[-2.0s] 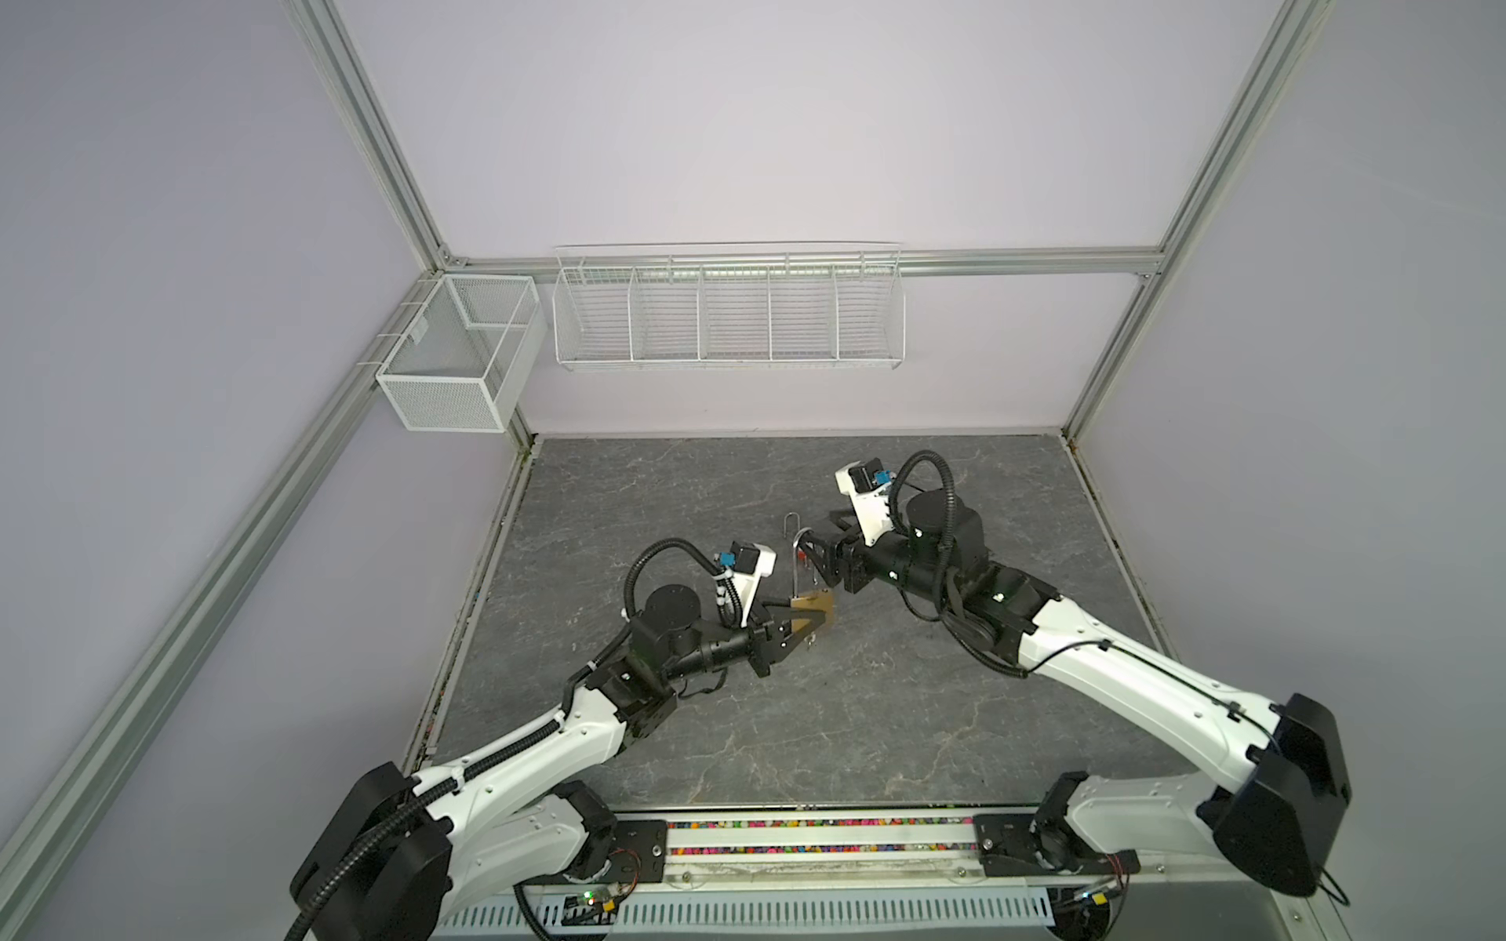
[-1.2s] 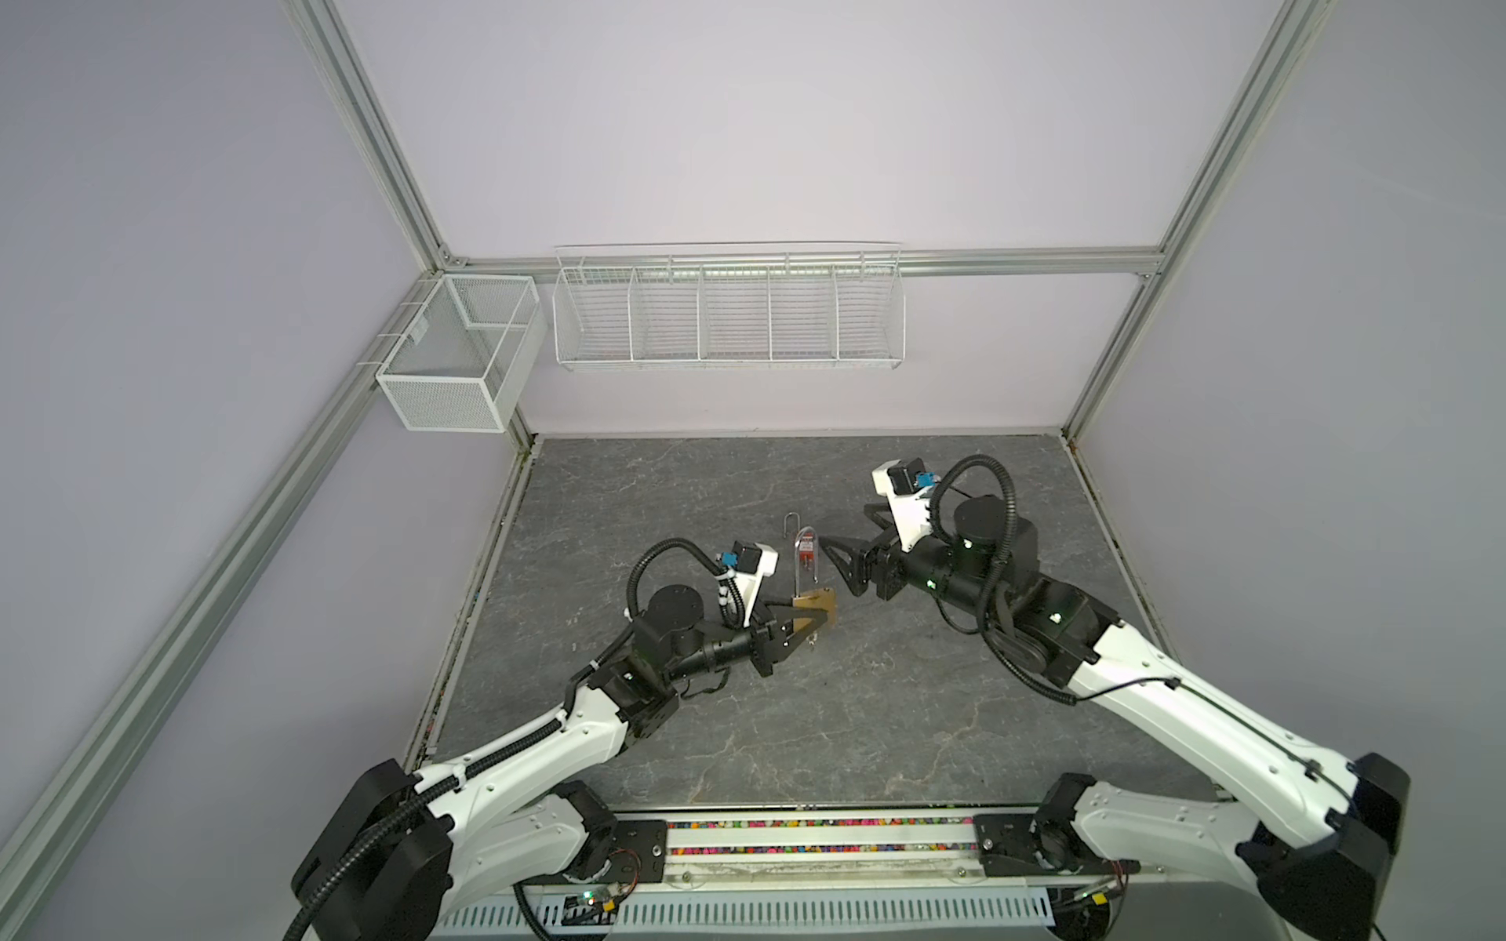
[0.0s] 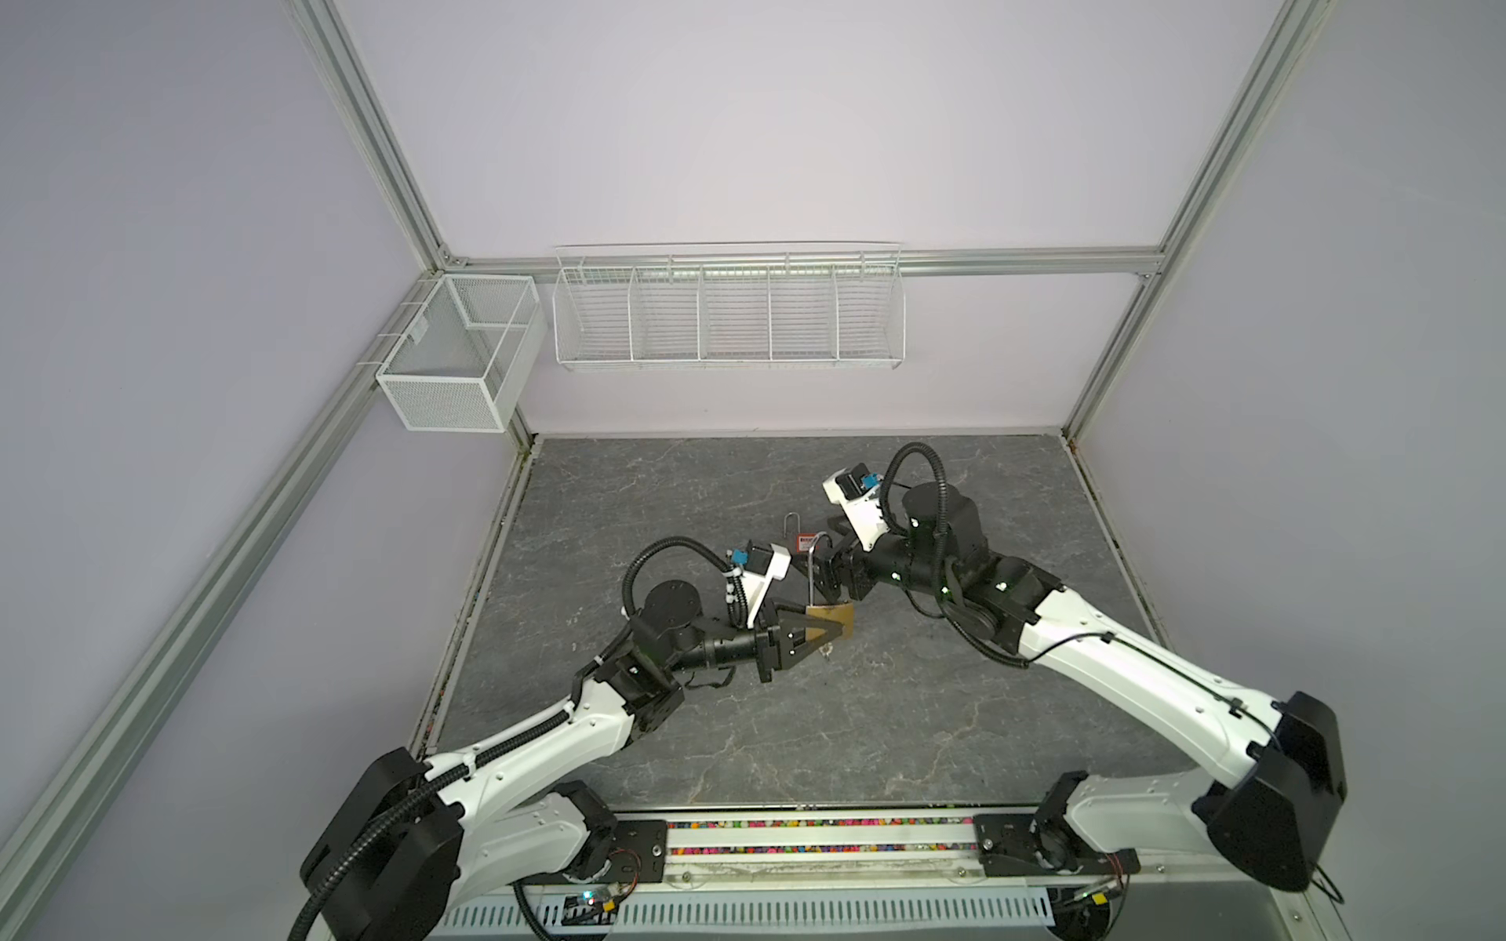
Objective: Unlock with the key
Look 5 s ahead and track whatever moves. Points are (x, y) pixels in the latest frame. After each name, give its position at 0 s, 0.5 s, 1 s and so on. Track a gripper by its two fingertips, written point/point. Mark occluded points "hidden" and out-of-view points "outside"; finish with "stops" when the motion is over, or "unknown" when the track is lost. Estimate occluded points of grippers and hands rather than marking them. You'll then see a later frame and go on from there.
brass long-shackle padlock with key: (831, 607) (835, 612) (795, 576) (796, 575) (800, 581) (804, 582) (809, 588) stops
robot's left gripper: (835, 621)/(838, 626) (843, 627)/(845, 633) (801, 587)/(807, 591) (803, 584)/(807, 588) (813, 594)/(817, 599) (815, 593)/(818, 598) (822, 606)/(825, 611) stops
robot's right gripper: (790, 558)/(826, 524) (779, 566)/(804, 527) (812, 576)/(845, 536) (813, 591)/(827, 561) (810, 591)/(813, 569) (816, 568)/(825, 549) (820, 542)/(833, 526) (834, 554)/(844, 531) (822, 558)/(828, 537) (814, 553)/(820, 532) (793, 549)/(794, 527)

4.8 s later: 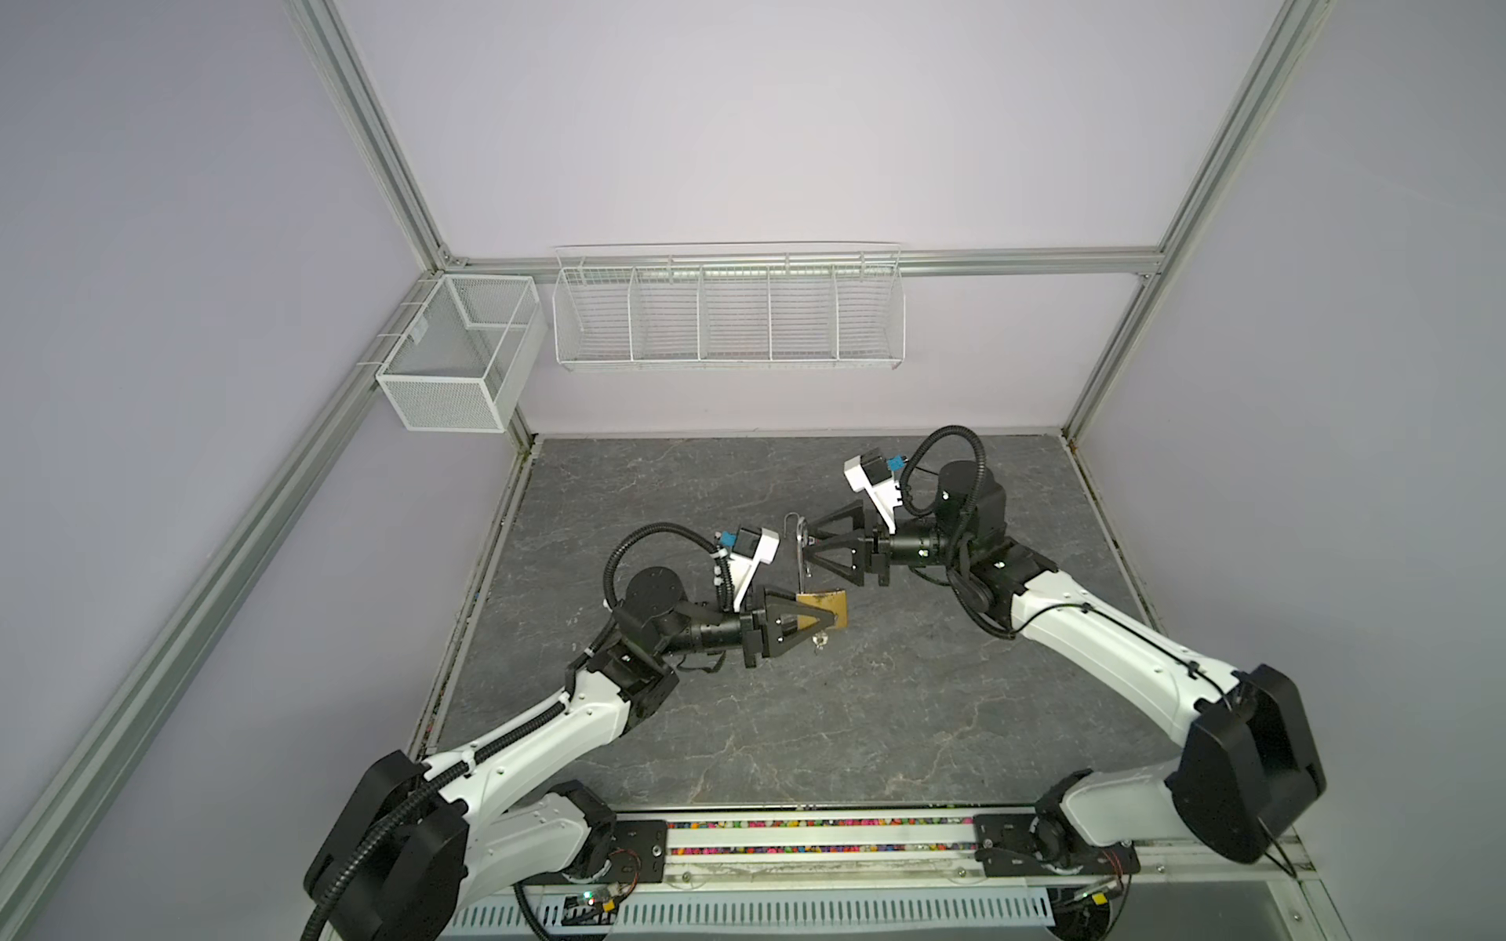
robot's left gripper: (829, 612)/(830, 617) (834, 613)/(834, 618) (819, 594)/(823, 599) (821, 591)/(825, 595) (824, 591)/(827, 596) (824, 592)/(827, 598) (813, 577)/(824, 592) (767, 552)/(783, 563) (784, 550)/(800, 559) (802, 544)/(816, 554) (802, 546)/(814, 559)
robot's right gripper: (803, 552)/(806, 530) (777, 549)/(777, 524) (813, 559)/(826, 525) (821, 587)/(826, 563) (817, 584)/(817, 575) (818, 585)/(818, 578) (822, 580)/(823, 574) (836, 589)/(839, 584) stops

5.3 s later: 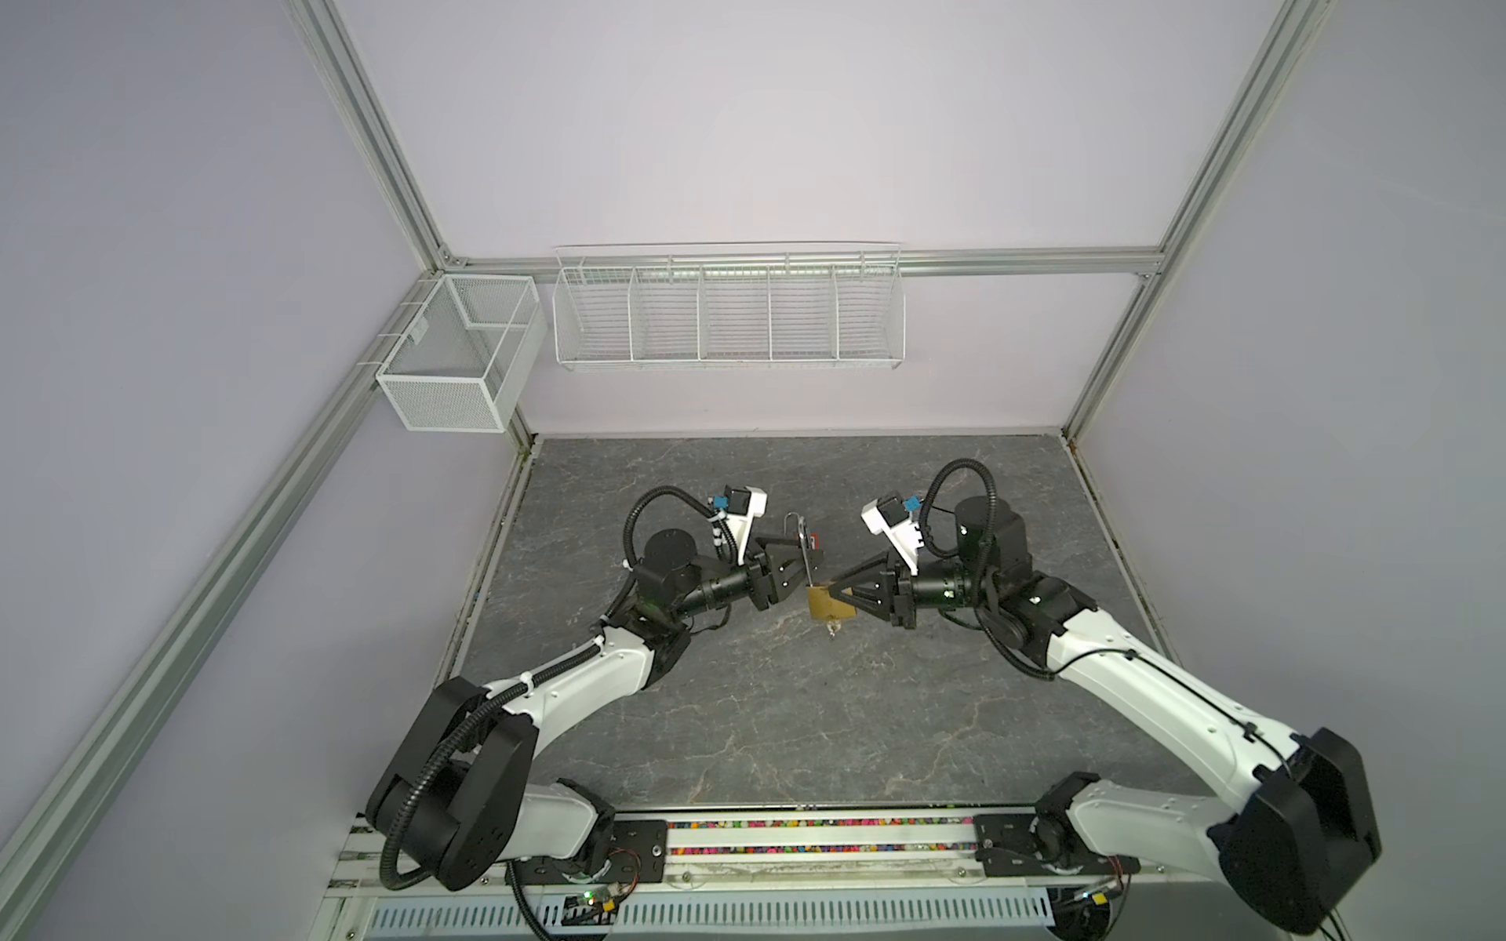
brass long-shackle padlock with key: (826, 590) (828, 590) (830, 590) (838, 573) (834, 533) (827, 508) (824, 500) (824, 496) (824, 496) (823, 496) (809, 515)
robot's left gripper: (808, 545)/(820, 556) (776, 538)/(788, 540) (760, 553)/(780, 555) (777, 586)/(796, 597) (803, 561)/(812, 571) (811, 541)/(819, 550) (820, 521)/(828, 529) (824, 515)/(828, 518) (826, 510)/(829, 513) (826, 510)/(828, 511) (812, 523)/(815, 523)
robot's right gripper: (829, 591)/(831, 585) (834, 577)/(838, 572) (834, 580)/(838, 576) (841, 561)/(846, 558) (837, 522)/(843, 521) (834, 498)/(839, 498) (830, 494)/(834, 494) (830, 489)/(834, 489) (831, 490)/(835, 490) (835, 492)/(838, 491) (850, 519)/(866, 521)

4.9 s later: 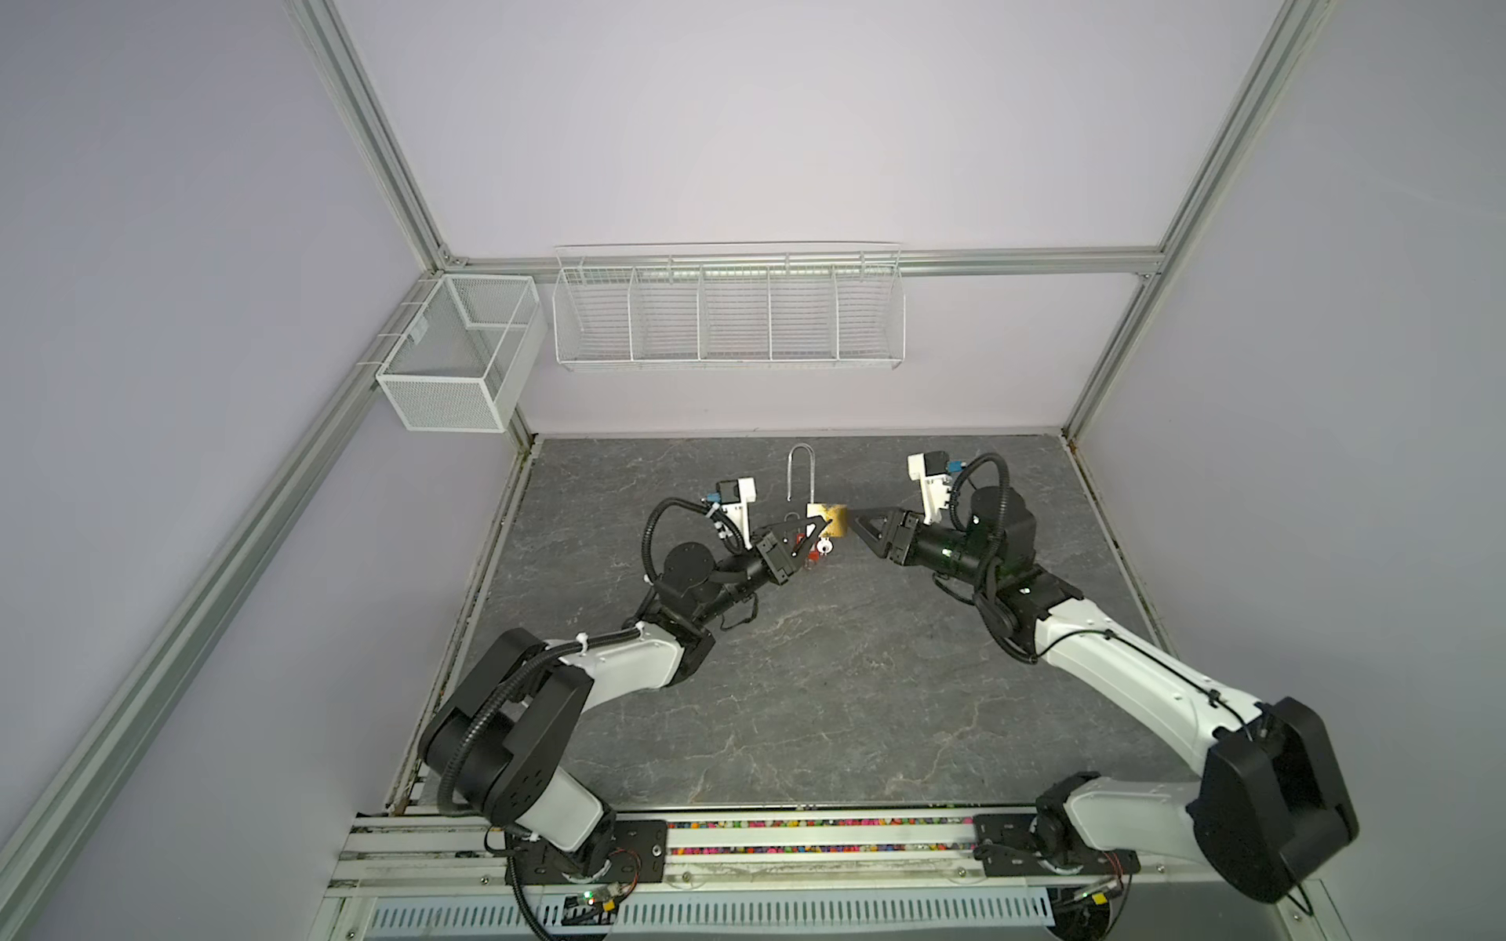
brass long-shackle padlock with key: (821, 506) (760, 550) (725, 570) (748, 542) stops
robot's left gripper: (819, 522)/(822, 522) (756, 559)/(761, 557) (707, 585)/(711, 583) (743, 543)/(747, 540) (749, 552)/(756, 547) (733, 560)/(757, 546) (701, 574)/(746, 553) (613, 549)/(672, 531) (508, 658)/(570, 621) (539, 578)/(596, 554) (552, 568)/(610, 550)
robot's right gripper: (845, 515)/(859, 517) (862, 566)/(891, 563) (861, 596)/(891, 592) (866, 596)/(897, 589) (866, 594)/(897, 587) (866, 591)/(897, 584) (875, 590)/(909, 585) (939, 560)/(985, 566) (1014, 589)/(1075, 598) (983, 577)/(1037, 578) (985, 555)/(1035, 556)

